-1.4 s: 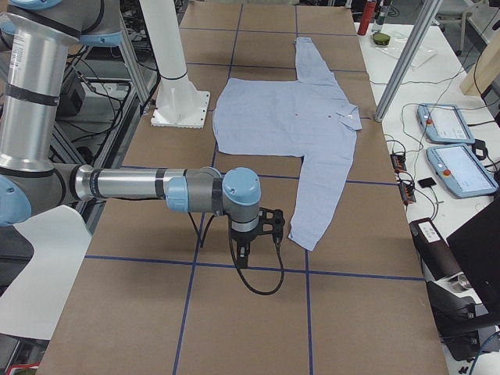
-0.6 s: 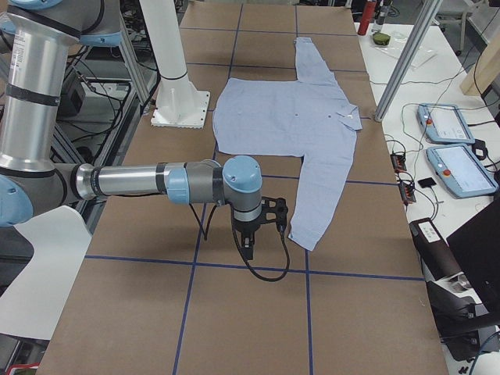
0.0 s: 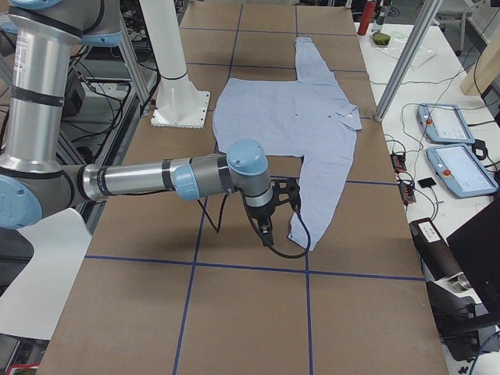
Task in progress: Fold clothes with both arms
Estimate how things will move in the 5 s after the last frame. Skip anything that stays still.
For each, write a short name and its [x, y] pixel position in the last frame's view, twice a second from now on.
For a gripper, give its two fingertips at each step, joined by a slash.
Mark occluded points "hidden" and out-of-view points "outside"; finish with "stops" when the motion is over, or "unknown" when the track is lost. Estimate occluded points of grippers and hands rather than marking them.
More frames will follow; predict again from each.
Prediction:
light blue shirt: [298, 130] [298, 130] [298, 130] [298, 130] [298, 130] [298, 130] [298, 129] [298, 129] [297, 127] [295, 122] [293, 117]
robot's right gripper: [266, 217]/[270, 243] [283, 221]/[288, 247] [291, 225]/[293, 252] [299, 222]/[299, 244] [301, 223]/[300, 241] [299, 229]/[298, 245] [299, 229]/[298, 241] [299, 232]/[299, 233] [306, 212]/[306, 212] [332, 149]/[332, 149] [332, 102]/[332, 102]

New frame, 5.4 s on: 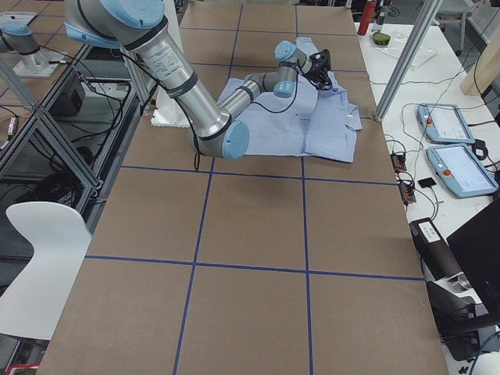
robot's left gripper: outside outside outside outside outside/[294, 3] [303, 12]/[297, 18] [302, 24]/[299, 30] [302, 32]/[300, 37] [300, 36]/[299, 40] [299, 40]/[298, 43] [299, 43]/[299, 43]
robot's right gripper: [329, 84]/[329, 84] [319, 79]/[319, 79] [312, 73]/[311, 81] [322, 76]/[318, 87] [320, 97]/[321, 111] [307, 130]/[312, 148] [303, 149]/[310, 169] stops

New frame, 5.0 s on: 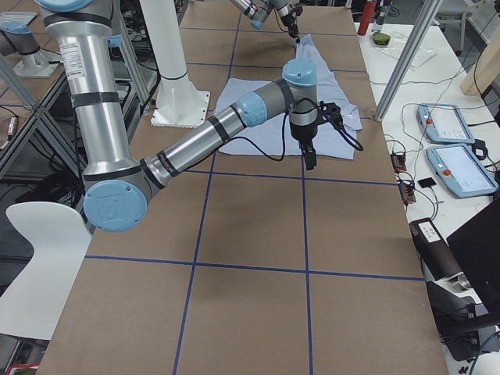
robot's left gripper: [299, 43]/[299, 43] [300, 45]/[300, 45] [308, 41]/[308, 41] [309, 58]/[309, 58] [309, 72]/[309, 72] [303, 84]/[302, 84] [295, 102]/[293, 103] [295, 101]/[293, 103] [294, 74]/[288, 79] [284, 54]/[275, 60] [267, 50]/[261, 55]
robot's right gripper: [303, 149]/[310, 169] [302, 148]/[309, 168] [302, 148]/[309, 168] [302, 149]/[309, 169] [302, 149]/[308, 169] [302, 149]/[308, 169] [302, 149]/[308, 169] [303, 144]/[308, 165] [298, 125]/[300, 145] [278, 110]/[276, 128] [252, 111]/[248, 128]

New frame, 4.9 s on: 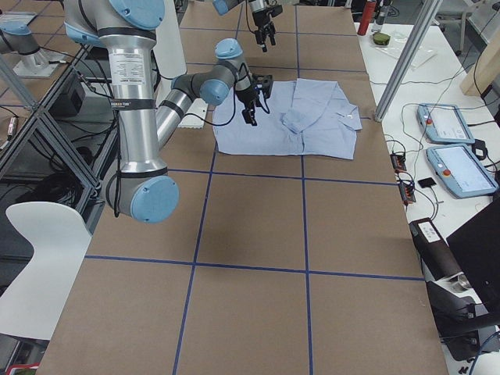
robot's left gripper: [273, 47]/[265, 53] [253, 59]/[248, 65] [241, 69]/[237, 76] [235, 74]/[234, 81] [233, 77]/[232, 82] stops
robot's right gripper: [258, 109]/[254, 126] [246, 115]/[240, 131] [246, 115]/[240, 132] [246, 116]/[240, 133] [246, 116]/[240, 133] [245, 116]/[239, 132] [245, 116]/[239, 132] [244, 117]/[238, 133] [239, 117]/[233, 133] [235, 129]/[229, 146] [229, 137]/[223, 152]

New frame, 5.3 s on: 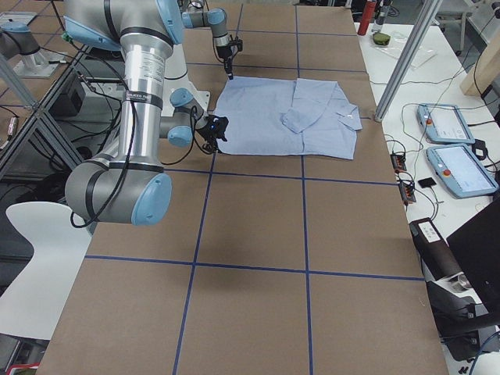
light blue shirt: [287, 119] [287, 119] [287, 119] [287, 119] [287, 119] [286, 118] [286, 117] [279, 112] [267, 103] [273, 107] [281, 111]
robot's left gripper: [232, 80]/[232, 80] [231, 80]/[231, 80] [232, 79]/[231, 79] [232, 79]/[232, 79] [232, 79]/[232, 79] [232, 78]/[232, 78] [231, 78]/[231, 78] [229, 70]/[229, 70] [219, 38]/[219, 38] [241, 46]/[241, 46] [272, 50]/[272, 50]
robot's right gripper: [226, 142]/[221, 153] [224, 147]/[221, 154] [222, 147]/[219, 154] [223, 144]/[220, 151] [223, 147]/[220, 153] [222, 150]/[221, 152] [222, 150]/[222, 150] [221, 136]/[221, 136] [213, 106]/[213, 106] [234, 96]/[234, 97] [272, 104]/[272, 104]

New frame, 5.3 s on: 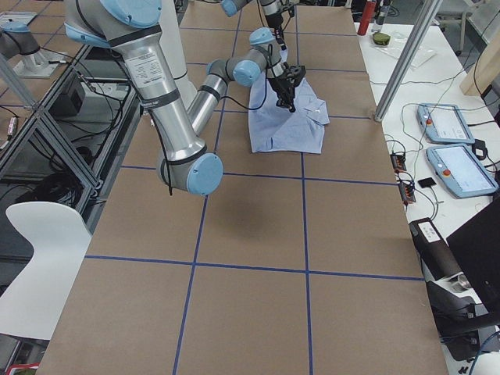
light blue shirt: [285, 112] [290, 112] [294, 112] [295, 113] [295, 115] [295, 115] [295, 115] [295, 115] [295, 115] [297, 111] [302, 102]
robot's left gripper: [284, 50]/[284, 50] [306, 58]/[306, 58] [315, 66]/[315, 66] [316, 69]/[316, 70] [307, 64]/[303, 69] [283, 59]/[278, 65] [268, 71]/[263, 76] [264, 78]/[261, 81] [262, 80]/[262, 81] [274, 72]/[274, 72] [309, 64]/[309, 64]
robot's right gripper: [292, 111]/[292, 111] [318, 121]/[318, 121] [326, 133]/[326, 133] [326, 137]/[326, 137] [326, 127]/[324, 137] [326, 122]/[323, 138] stops

